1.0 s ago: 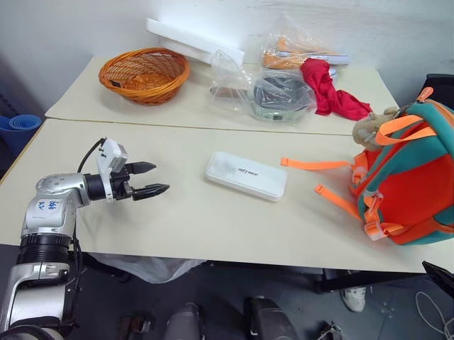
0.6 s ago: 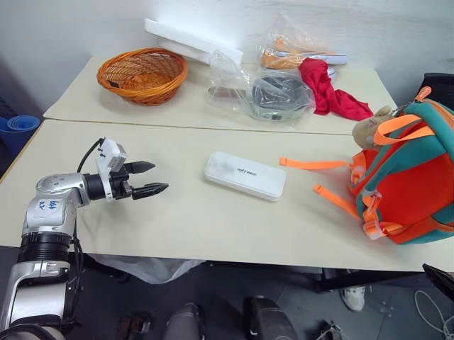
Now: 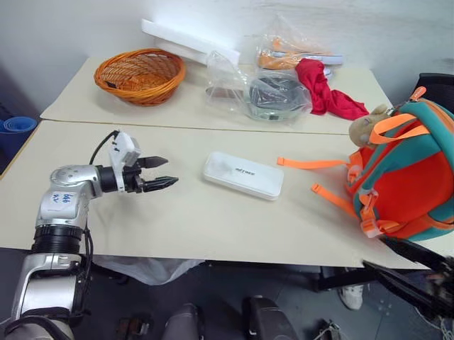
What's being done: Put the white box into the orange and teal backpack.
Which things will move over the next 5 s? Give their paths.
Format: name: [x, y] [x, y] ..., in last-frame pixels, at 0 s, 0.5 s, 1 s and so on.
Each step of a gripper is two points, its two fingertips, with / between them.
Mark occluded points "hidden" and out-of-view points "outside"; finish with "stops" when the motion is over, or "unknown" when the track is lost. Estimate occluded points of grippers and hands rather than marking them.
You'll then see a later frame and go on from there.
white box: [245, 176] [245, 176] [252, 176] [257, 178] [259, 178] [261, 175] [255, 161] [250, 125] [233, 116] [229, 85] [267, 101]
orange and teal backpack: [410, 174] [410, 174] [410, 174] [410, 174] [410, 174] [410, 174] [410, 174] [409, 172] [404, 161] [367, 172] [356, 186]
beige plush keychain: [372, 130] [372, 130] [372, 130] [372, 130] [372, 130] [372, 130] [372, 130] [373, 128] [375, 117] [292, 152] [299, 174]
left gripper: [179, 179]/[169, 161] [199, 159]/[196, 157] [214, 165]/[213, 163] [210, 179]/[207, 177] [226, 173]/[221, 176] [238, 172]/[231, 178] [234, 160]/[227, 168] [221, 130]/[214, 143] [207, 123]/[201, 137] [200, 99]/[194, 108] [228, 118]/[219, 115]
right gripper: [362, 261]/[379, 237] [298, 188]/[300, 186] [291, 191]/[293, 188] [296, 188]/[298, 185] [299, 191]/[302, 187] [313, 195]/[318, 189] [336, 199]/[349, 197] [356, 167]/[369, 164] [353, 147]/[364, 145] [297, 201]/[316, 195] [331, 217]/[339, 211]

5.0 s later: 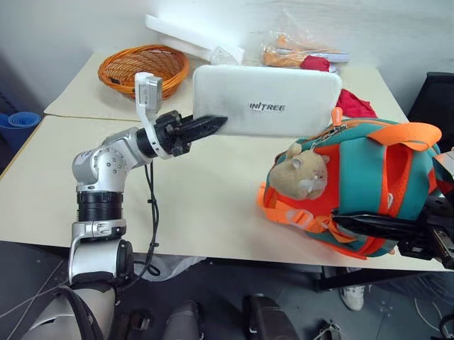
white box: [267, 101] [269, 108] [268, 101] [275, 113] [282, 154] hidden hidden hidden hidden hidden hidden
orange and teal backpack: [356, 186] [359, 185] [364, 184] [366, 183] [363, 180] [356, 175] [362, 178] [360, 177] [356, 177] [360, 175] [353, 172]
beige plush keychain: [299, 174] [308, 173] [315, 171] [317, 171] [313, 177] [298, 159] [311, 163] [311, 161] [260, 145] [263, 185] [256, 182]
left gripper: [228, 118]/[219, 115] [231, 130]/[221, 119] [230, 124]/[220, 112] [238, 132]/[230, 118] [263, 165]/[263, 141] [291, 169]/[299, 132] [288, 160]/[293, 125] [297, 168]/[299, 152] [251, 147]/[253, 139] [249, 182]/[248, 172] [192, 157]/[186, 134]
right gripper: [331, 217]/[339, 211] [339, 212]/[347, 206] [346, 209]/[353, 204] [350, 208]/[356, 202] [345, 205]/[352, 200] [329, 199]/[336, 194] [329, 201]/[336, 196] [329, 198]/[336, 193] [341, 206]/[348, 202] [348, 205]/[354, 200] outside

